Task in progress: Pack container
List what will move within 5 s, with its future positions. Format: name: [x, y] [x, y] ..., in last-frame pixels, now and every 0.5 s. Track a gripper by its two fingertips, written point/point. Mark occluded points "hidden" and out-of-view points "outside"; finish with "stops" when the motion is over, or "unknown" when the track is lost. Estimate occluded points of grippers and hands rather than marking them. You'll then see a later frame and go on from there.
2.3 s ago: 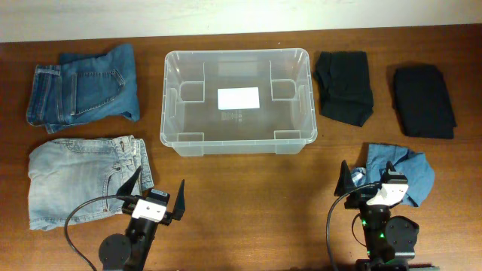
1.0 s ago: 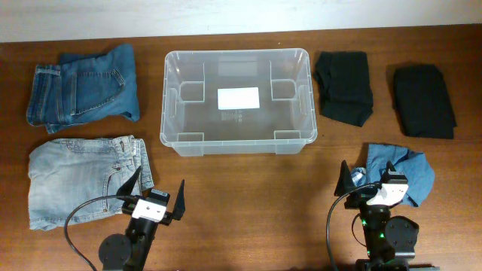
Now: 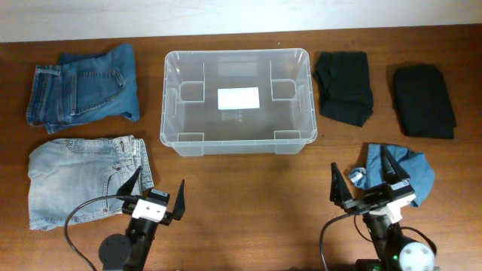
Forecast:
black folded garment: [344, 87] [344, 87] [344, 87] [344, 87] [344, 87] [344, 87] [344, 87] [344, 87] [349, 86] [354, 84] [359, 83]
robot's right gripper: [336, 162]/[377, 147] [383, 79]/[432, 78] [369, 72]/[402, 79] [360, 87]/[387, 93] [353, 90]/[377, 95] [347, 94]/[373, 99] [344, 93]/[372, 98] [347, 92]/[372, 97] [345, 95]/[370, 98] [351, 99]/[353, 99] [367, 74]/[367, 75]

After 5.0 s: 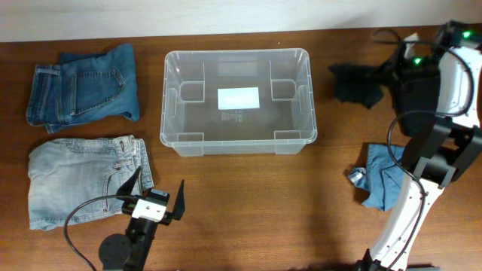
black folded garment: [359, 83] [325, 51] [245, 73] [210, 87] [202, 91] [202, 99] [203, 108] [203, 111] stops
robot's right gripper: [367, 74]/[367, 75] [346, 30]/[346, 31] [244, 60]/[245, 60] [211, 78]/[212, 78] [205, 78]/[205, 78] [199, 84]/[199, 84] [192, 100]/[210, 102] [202, 104]/[226, 103] [217, 108]/[217, 108] [220, 120]/[220, 120] [209, 103]/[209, 103]

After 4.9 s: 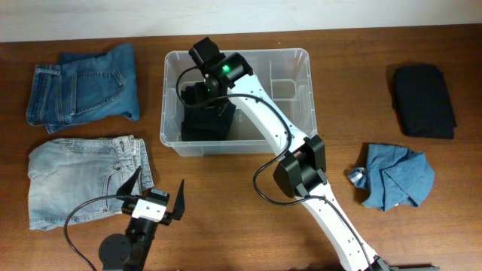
robot's right gripper: [210, 102]/[210, 102] [201, 109]/[201, 109] [204, 108]/[205, 107] [214, 125]/[216, 125] [207, 137]/[208, 137] [198, 97]/[201, 97] [198, 114]/[199, 113] [200, 110]/[205, 109] [259, 65]/[293, 64] [309, 79]/[345, 77] [299, 99]/[325, 96]

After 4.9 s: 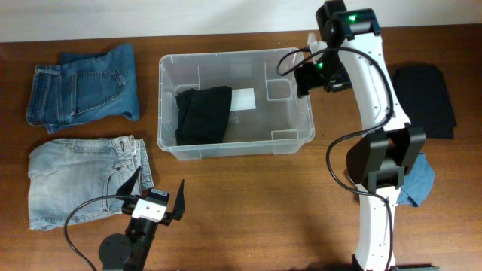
robot's right gripper: [300, 95]/[329, 92] [304, 100]/[317, 99] [306, 97]/[310, 97] [308, 96]/[308, 96] [308, 94]/[308, 94] [308, 94]/[308, 94] [307, 93]/[309, 93] [302, 92]/[318, 93] [334, 64]/[372, 69] [381, 84]/[416, 100] [398, 89]/[434, 109]

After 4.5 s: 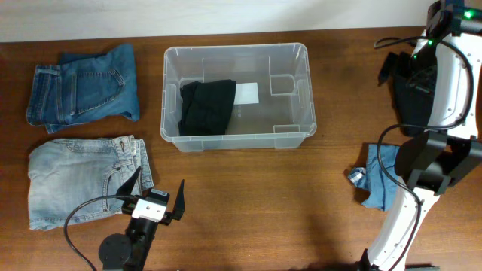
robot's right gripper: [382, 85]/[417, 101] [400, 89]/[436, 109] [409, 119]/[448, 143] [398, 143]/[432, 170] [396, 150]/[422, 180] [401, 171]/[422, 202] [399, 171]/[419, 201] [400, 168]/[420, 198] [392, 162]/[415, 189] [388, 169]/[412, 195] [390, 168]/[412, 194]

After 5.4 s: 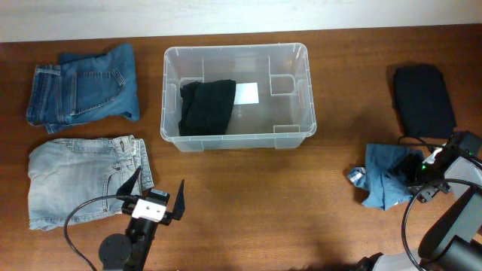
small blue garment: [386, 175] [380, 174] [380, 151] [329, 113] [278, 75] [246, 73] [243, 88] [243, 96] [243, 106] stops
robot's right gripper: [393, 171]/[407, 189] [391, 175]/[393, 178] [392, 145]/[392, 145] [387, 90]/[387, 90] [288, 63]/[288, 63] [252, 67]/[252, 67] [250, 84]/[251, 85] [250, 90]/[251, 91] [239, 91]/[260, 104] [238, 96]/[263, 107] [232, 100]/[258, 106]

